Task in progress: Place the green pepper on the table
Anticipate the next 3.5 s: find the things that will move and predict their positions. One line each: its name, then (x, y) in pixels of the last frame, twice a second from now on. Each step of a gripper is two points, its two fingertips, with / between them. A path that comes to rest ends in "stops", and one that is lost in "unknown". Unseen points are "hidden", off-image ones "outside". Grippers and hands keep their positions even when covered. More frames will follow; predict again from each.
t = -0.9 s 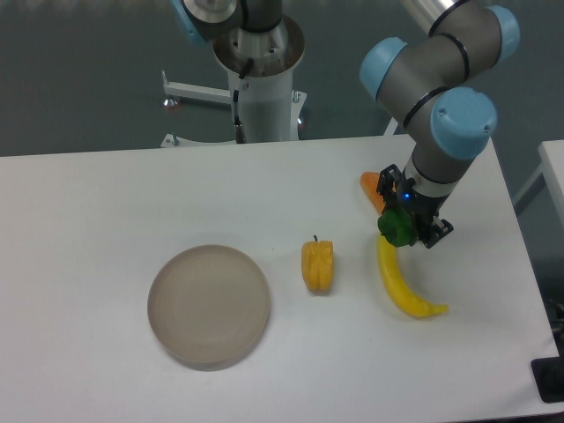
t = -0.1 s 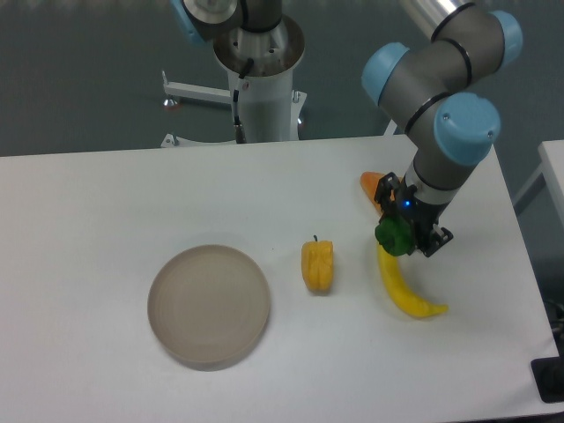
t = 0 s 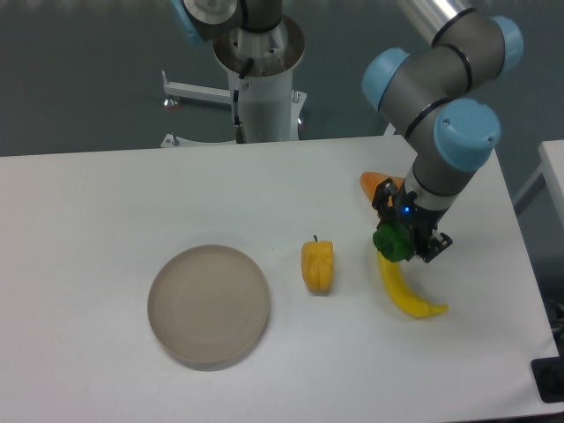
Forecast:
green pepper: (397, 239) (384, 282) (370, 314) (350, 336) (346, 342) stops
gripper: (396, 246)/(393, 243) (380, 290)/(378, 288) (369, 316)/(366, 314) (344, 345)/(339, 341) (364, 357)/(323, 327) (397, 314)/(354, 281) (409, 278)/(374, 240) (414, 266)/(380, 228)

